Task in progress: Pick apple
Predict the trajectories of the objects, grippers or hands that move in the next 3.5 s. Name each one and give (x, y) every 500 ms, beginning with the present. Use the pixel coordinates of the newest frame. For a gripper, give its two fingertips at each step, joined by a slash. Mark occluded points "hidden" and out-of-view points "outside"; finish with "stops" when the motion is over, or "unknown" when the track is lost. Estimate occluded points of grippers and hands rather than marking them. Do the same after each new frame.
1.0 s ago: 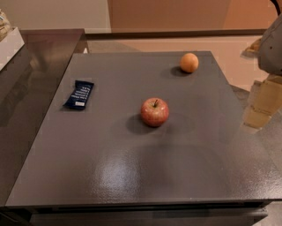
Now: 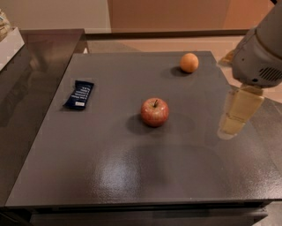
red apple: (155, 112) (155, 112) (155, 112) (155, 112) (154, 111) (153, 108) (154, 96) (156, 78)
robot gripper: (225, 136)/(218, 64) (202, 138)/(196, 72) (182, 138)/(179, 77) (168, 139)/(165, 81) (159, 134)/(156, 87) (152, 126)/(150, 93) (152, 112)/(150, 82) (154, 96)/(152, 64)

